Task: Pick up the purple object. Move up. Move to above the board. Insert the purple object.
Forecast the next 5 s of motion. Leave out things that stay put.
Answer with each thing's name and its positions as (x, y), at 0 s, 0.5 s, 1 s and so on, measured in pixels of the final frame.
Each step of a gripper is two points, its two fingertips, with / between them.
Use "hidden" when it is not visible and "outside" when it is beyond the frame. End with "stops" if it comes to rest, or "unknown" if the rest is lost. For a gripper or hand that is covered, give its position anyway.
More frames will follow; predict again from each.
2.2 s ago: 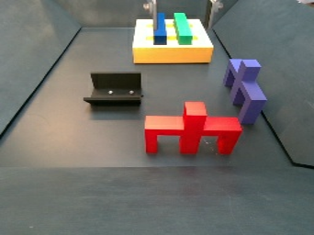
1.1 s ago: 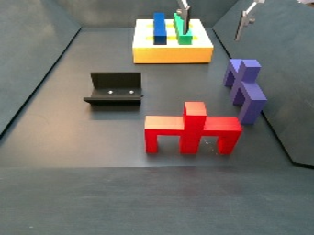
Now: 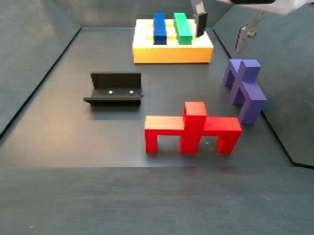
purple three-legged block: (245, 89) (245, 89) (245, 89) (245, 89) (245, 89) (245, 89) (244, 89) (243, 89) (241, 89) (249, 73) (262, 46)
gripper: (199, 35)/(236, 49) (202, 37)/(236, 52) (211, 42)/(234, 59) (230, 55)/(243, 74) (237, 57)/(249, 76) (242, 61)/(252, 80) (241, 62)/(253, 82) (243, 67)/(249, 76) (241, 66)/(246, 75) (243, 66)/(248, 76) (245, 54)/(251, 63)

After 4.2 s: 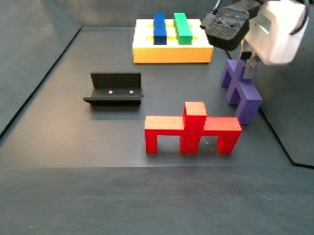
purple three-legged block: (241, 89) (254, 62) (267, 36) (278, 15) hidden hidden hidden hidden hidden hidden (168, 1)
gripper: (241, 67)/(246, 76) (242, 66)/(248, 75) (251, 45)/(257, 53) outside outside outside outside outside outside outside outside

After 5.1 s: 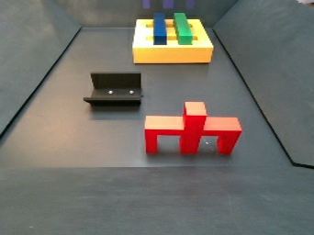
purple three-legged block: (168, 1) (169, 3) (169, 5) (168, 5) (167, 3) (170, 3) (171, 5) (169, 7) (170, 9) (170, 11) (171, 12)

